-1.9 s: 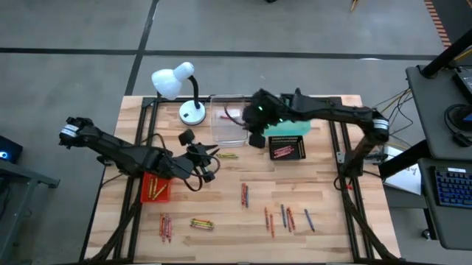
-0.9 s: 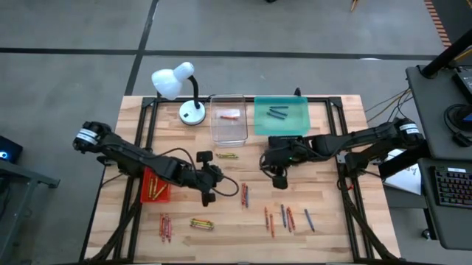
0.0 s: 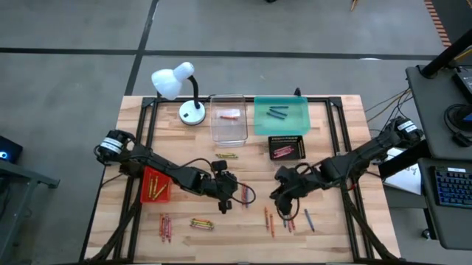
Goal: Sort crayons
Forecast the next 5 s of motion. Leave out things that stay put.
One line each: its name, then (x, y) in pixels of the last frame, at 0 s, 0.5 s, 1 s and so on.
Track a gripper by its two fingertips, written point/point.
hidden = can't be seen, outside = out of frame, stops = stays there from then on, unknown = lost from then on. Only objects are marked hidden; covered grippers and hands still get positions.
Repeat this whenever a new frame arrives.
robot's left gripper: (236, 180)/(237, 188) (234, 179)/(234, 187) (217, 168)/(218, 176) (208, 160)/(210, 168) (210, 159)/(212, 167) (211, 159)/(213, 168) (211, 158)/(213, 167) stops
robot's right gripper: (271, 197)/(271, 196) (274, 209)/(276, 207) (297, 200)/(299, 199) (308, 208)/(311, 206) (305, 217)/(312, 213) (304, 214)/(308, 212) (304, 211)/(304, 211) (287, 190)/(287, 190) (283, 182)/(283, 181) (282, 181)/(282, 181) (259, 166)/(259, 166)

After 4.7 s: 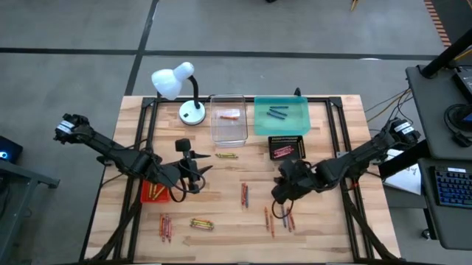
robot's left gripper: (211, 156)/(212, 165) (213, 151)/(214, 159) (208, 122)/(211, 130) (207, 118)/(210, 125) (207, 117)/(212, 124) (214, 131)/(217, 138) (222, 154)/(224, 162) (225, 159)/(227, 167) (225, 153)/(226, 159) stops
robot's right gripper: (275, 180)/(275, 180) (256, 146)/(256, 145) (271, 104)/(271, 104) (278, 108)/(279, 108) (274, 106)/(275, 104) (272, 105)/(273, 102) (263, 119)/(264, 116) (259, 137)/(259, 134) stops

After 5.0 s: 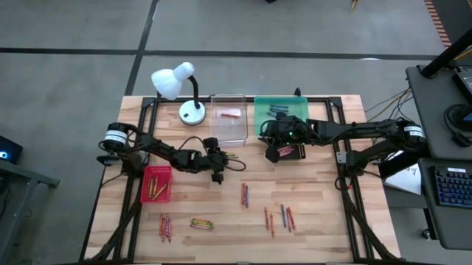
robot's right gripper: (258, 139)/(259, 136) (258, 139)/(259, 136) (258, 139)/(259, 136) (258, 139)/(259, 136) (255, 136)/(256, 134) (249, 138)/(250, 136) stops

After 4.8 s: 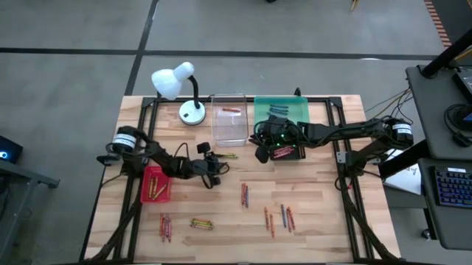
yellow crayon: (228, 157) (228, 157) (228, 157) (228, 157) (229, 156) (230, 162) (232, 166) hidden (163, 186) hidden hidden
robot's left gripper: (224, 156)/(226, 161) (223, 158)/(225, 163) (223, 158)/(225, 164) (223, 156)/(224, 161) (222, 159)/(223, 162) (223, 163)/(223, 164) (225, 168)/(225, 168) (193, 170)/(193, 170) (157, 188)/(157, 188) (152, 188)/(152, 188) (150, 181)/(151, 182)
robot's right gripper: (249, 140)/(250, 138) (249, 141)/(250, 138) (249, 141)/(250, 138) (249, 142)/(250, 140) (249, 143)/(249, 140) (249, 143)/(249, 140) (249, 144)/(250, 142) (254, 153)/(255, 150) stops

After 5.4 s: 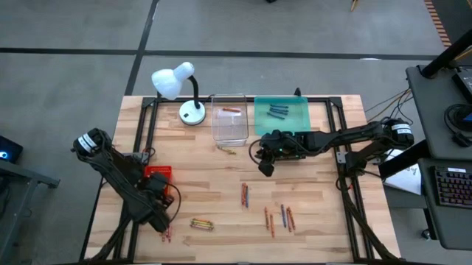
robot's left gripper: (152, 180)/(156, 183) (181, 178)/(184, 182) (194, 162)/(194, 163) (209, 171)/(209, 171) (214, 177)/(214, 177) (218, 177)/(218, 177) (218, 177)/(218, 177) (223, 177)/(223, 177) stops
robot's right gripper: (255, 156)/(256, 154) (253, 158)/(254, 156) (244, 151)/(245, 148) (244, 156)/(245, 153) (259, 172)/(260, 169) (283, 196)/(284, 194) (296, 208)/(297, 206) (292, 215)/(296, 210) (291, 215)/(296, 211) (292, 213)/(296, 210) (297, 203)/(297, 203)

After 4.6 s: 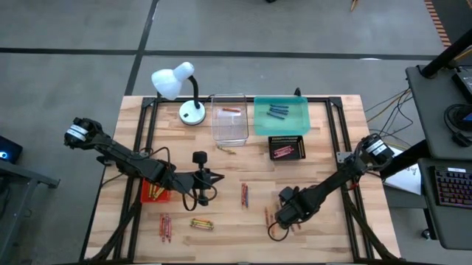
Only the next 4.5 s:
orange crayon: (294, 219) hidden hidden hidden hidden hidden hidden hidden (227, 116) (227, 116)
robot's left gripper: (224, 176)/(224, 176) (224, 176)/(224, 176) (216, 161)/(216, 161) (211, 139)/(211, 139) (207, 133)/(207, 133) (211, 136)/(211, 136) (212, 137)/(212, 137) (216, 142)/(216, 142) (222, 156)/(222, 156) (224, 163)/(224, 164)
robot's right gripper: (293, 212)/(295, 210) (296, 199)/(297, 199) (257, 156)/(257, 156) (225, 101)/(225, 101) (229, 105)/(229, 105) (229, 106)/(230, 105) (231, 108)/(232, 105) (243, 141)/(244, 139) (256, 178)/(256, 176) (250, 188)/(250, 185)

